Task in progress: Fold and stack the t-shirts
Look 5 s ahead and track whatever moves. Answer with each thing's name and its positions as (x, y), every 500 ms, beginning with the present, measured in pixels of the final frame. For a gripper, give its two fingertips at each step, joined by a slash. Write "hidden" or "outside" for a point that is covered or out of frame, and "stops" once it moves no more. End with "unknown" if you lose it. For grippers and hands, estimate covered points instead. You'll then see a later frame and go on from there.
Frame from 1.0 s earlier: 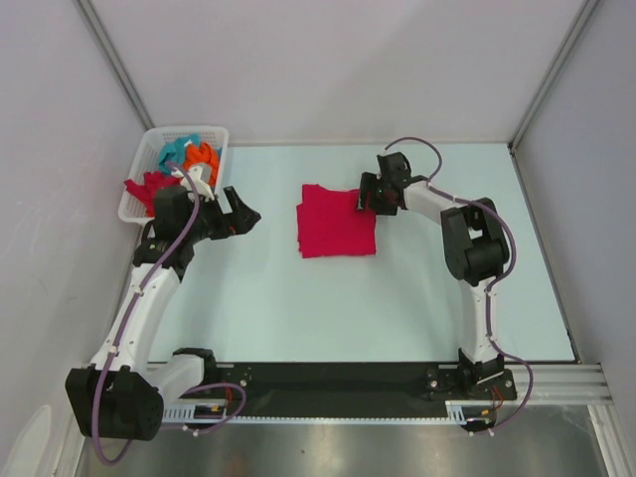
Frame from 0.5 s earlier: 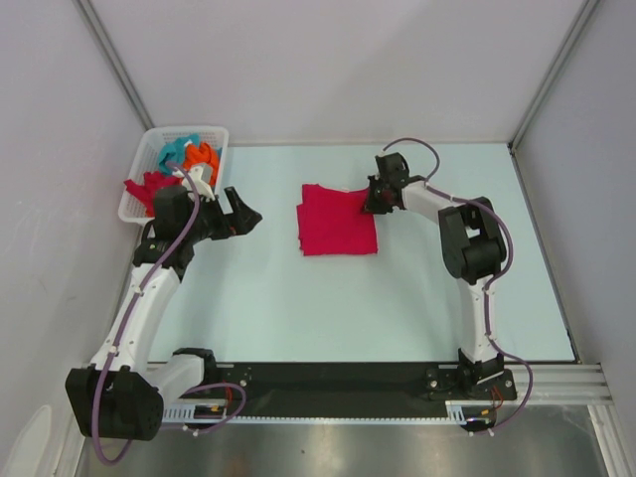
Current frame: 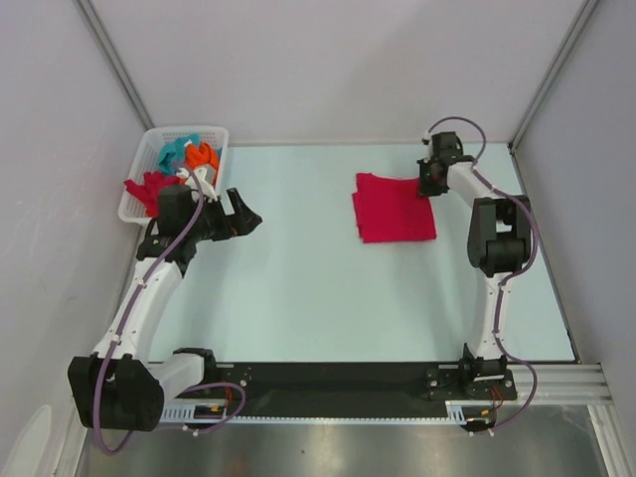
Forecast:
folded red t-shirt: (394, 209) (446, 192) (474, 184) (483, 182) stops
robot's left gripper: (232, 224)/(259, 219) (218, 214)/(249, 210) (215, 197)/(246, 195) (210, 189)/(242, 187) (215, 198)/(251, 204) (212, 220)/(248, 221) (215, 228)/(251, 227) (215, 227)/(251, 227) (215, 229)/(250, 225) (216, 232)/(249, 226) (213, 233)/(245, 225)
robot's right gripper: (423, 196)/(423, 196) (482, 182)/(482, 182) (508, 175)/(508, 175) (502, 151)/(536, 152) (472, 158)/(511, 169) (444, 207)/(474, 221) (449, 171)/(477, 188) (435, 172)/(463, 184) (419, 218)/(448, 221) (416, 220)/(445, 227) (421, 217)/(450, 226)

